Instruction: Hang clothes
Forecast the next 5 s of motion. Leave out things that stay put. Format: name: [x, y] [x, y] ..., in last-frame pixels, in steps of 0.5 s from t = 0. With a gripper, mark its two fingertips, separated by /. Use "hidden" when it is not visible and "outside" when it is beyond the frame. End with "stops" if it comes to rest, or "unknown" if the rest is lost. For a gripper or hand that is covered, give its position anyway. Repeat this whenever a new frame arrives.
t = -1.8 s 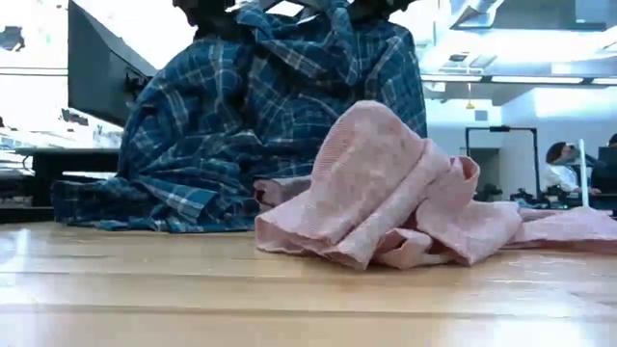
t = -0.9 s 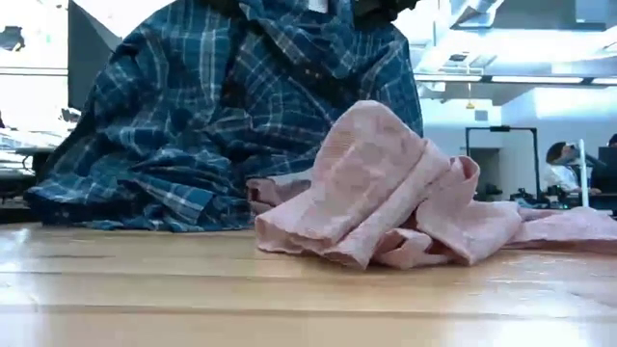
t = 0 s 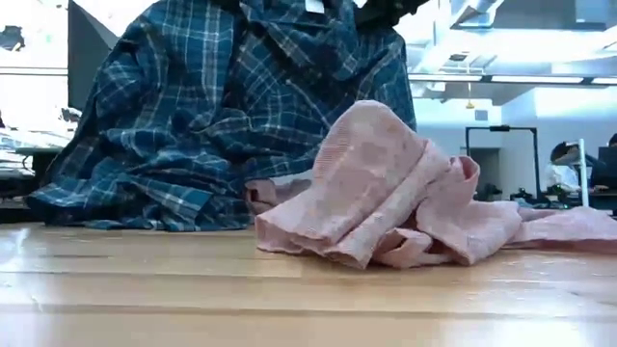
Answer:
blue plaid shirt: [235, 116] [264, 118] [272, 116] [280, 114] [283, 112] [279, 107] [285, 118] [293, 119] [307, 121] [310, 121] [313, 121]
dark clothes hanger: [289, 5] [304, 12] [304, 12] [305, 13] [306, 13] [308, 9] [306, 24] [311, 26] [316, 29] stops
robot's left gripper: [237, 14]/[237, 13] [221, 27]/[223, 24] [229, 6]/[232, 4] [236, 17]/[237, 9] [224, 10]/[225, 1] [224, 1]/outside [223, 2]/outside [223, 4]/outside [222, 29]/[228, 25] [239, 52]/[245, 48] [235, 54]/[241, 52]
robot's right gripper: [346, 25]/[346, 32] [362, 34]/[363, 40] [366, 34]/[368, 39] [362, 39]/[364, 44] [368, 45]/[370, 49] [354, 37]/[356, 41] [344, 55]/[346, 59] [354, 57]/[362, 65] [398, 26]/[412, 37] [333, 21]/[340, 36] [310, 80]/[327, 81]

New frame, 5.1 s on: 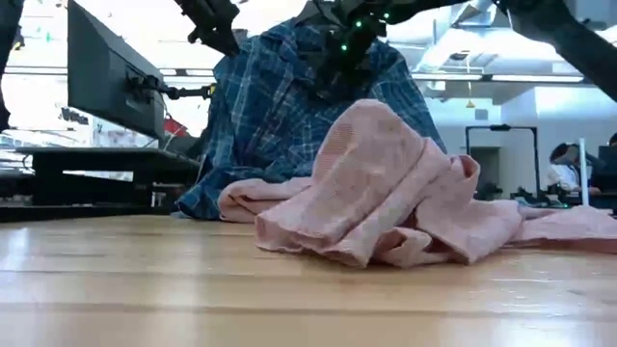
blue plaid shirt: [313, 121] [321, 121] [328, 120] [330, 118] [328, 118] [328, 118] [312, 118] [283, 112] [312, 118] stops
robot's left gripper: [234, 55]/[240, 53] [231, 59]/[236, 57] [230, 60]/[236, 58] [217, 71]/[222, 68] [216, 103]/[220, 101] [228, 111]/[231, 111] [203, 60]/[203, 60] [217, 4]/[217, 4] [225, 105]/[225, 105] [228, 75]/[230, 74] [209, 50]/[215, 50]
robot's right gripper: [315, 89]/[332, 91] [358, 123]/[371, 120] [368, 121]/[380, 119] [357, 88]/[370, 89] [355, 87]/[368, 89] [356, 88]/[368, 90] [356, 88]/[368, 90] [353, 84]/[365, 87] [352, 84]/[365, 87] [346, 78]/[358, 83] [312, 51]/[324, 59]

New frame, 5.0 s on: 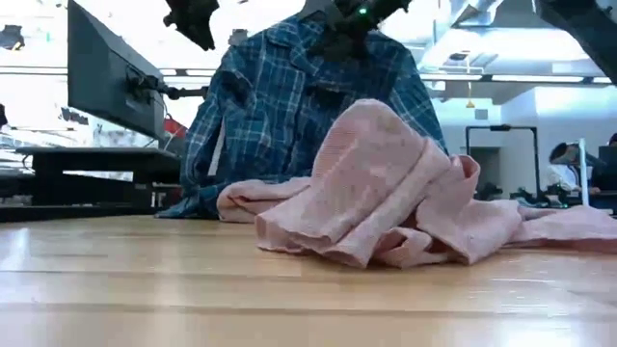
robot's left gripper: [209, 50]/[215, 50] [206, 53]/[210, 53] [206, 53]/[210, 53] [206, 53]/[210, 53] [205, 55]/[210, 54] [205, 57]/[210, 57] [206, 56]/[211, 56] [228, 71]/[237, 67] [243, 61]/[253, 52] [242, 59]/[251, 49] [240, 43]/[249, 32]
robot's right gripper: [312, 51]/[324, 59] [293, 75]/[310, 77] [301, 60]/[317, 62] [281, 49]/[293, 58] [294, 75]/[294, 75] [313, 104]/[313, 104] [317, 108]/[317, 108] [312, 104]/[316, 107] stops

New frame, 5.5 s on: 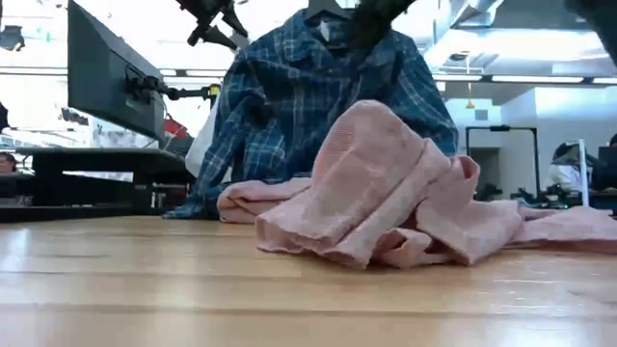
blue plaid shirt: [322, 118] [321, 118] [319, 118] [318, 118] [337, 113] [351, 110] [338, 112] [316, 118] stops
dark clothes hanger: [323, 25] [323, 26] [323, 26] [323, 27] [331, 25] [339, 23] [334, 24] [325, 27] stops
robot's left gripper: [239, 46]/[248, 36] [239, 46]/[248, 36] [236, 50]/[245, 41] [232, 55]/[240, 47] [232, 65]/[238, 56] [235, 64]/[242, 55] [237, 63]/[243, 54] stops
robot's right gripper: [343, 38]/[349, 46] [344, 6]/[351, 16] [313, 26]/[315, 42] [292, 158]/[301, 164] [330, 144]/[338, 147] [351, 124]/[360, 126] [334, 130]/[342, 132] [304, 82]/[308, 92] [359, 103]/[367, 109] [405, 201]/[415, 202] [404, 189]/[414, 188]

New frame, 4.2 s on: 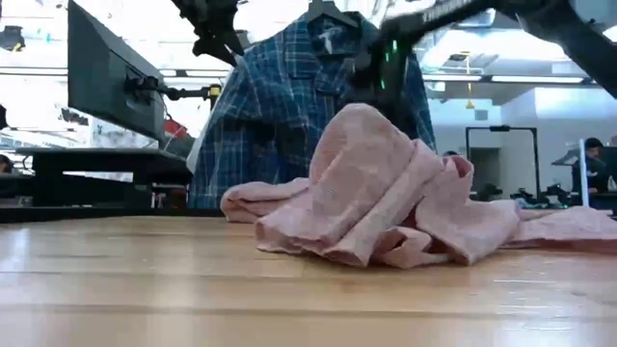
robot's left gripper: [237, 63]/[243, 54] [240, 61]/[245, 52] [241, 60]/[247, 51] [242, 60]/[248, 51] [245, 57]/[252, 48] [250, 55]/[256, 45] [250, 55]/[256, 45] [249, 56]/[256, 45] [262, 61]/[266, 50] [249, 107]/[257, 101] [250, 77]/[256, 70]
robot's right gripper: [376, 147]/[385, 150] [408, 214]/[419, 215] [413, 165]/[423, 163] [427, 161]/[437, 161] [428, 211]/[440, 212] [407, 177]/[417, 179] [398, 133]/[406, 134] [415, 157]/[424, 159] [413, 149]/[421, 154] [390, 118]/[398, 124] [332, 51]/[338, 61]

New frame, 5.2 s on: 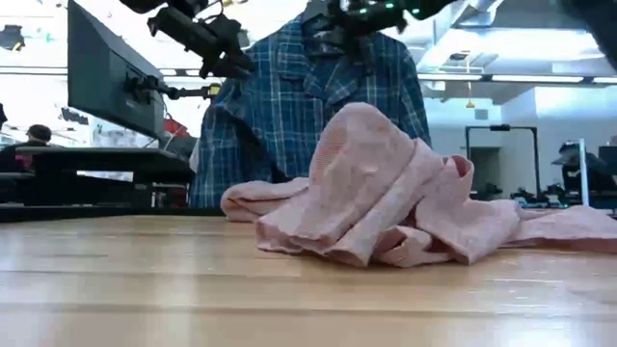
pink shirt: [397, 201] [397, 201] [397, 201] [397, 201] [397, 201] [397, 201] [397, 201] [397, 201] [376, 190] [344, 193] [345, 206]
robot's left gripper: [248, 77]/[254, 70] [242, 88]/[249, 80] [242, 88]/[249, 80] [242, 88]/[249, 80] [244, 88]/[250, 80] [270, 130]/[276, 125] [296, 160]/[303, 158] [302, 209]/[310, 210] [259, 124]/[259, 124] [137, 71]/[137, 70] [189, 54]/[189, 43]
robot's right gripper: [313, 31]/[318, 40] [308, 59]/[316, 64] [322, 72]/[329, 75] [315, 61]/[322, 64] [349, 37]/[358, 44] [381, 64]/[389, 74] [417, 118]/[425, 132] [416, 127]/[426, 141] [418, 130]/[426, 141] [418, 130]/[424, 141] [404, 112]/[413, 130]

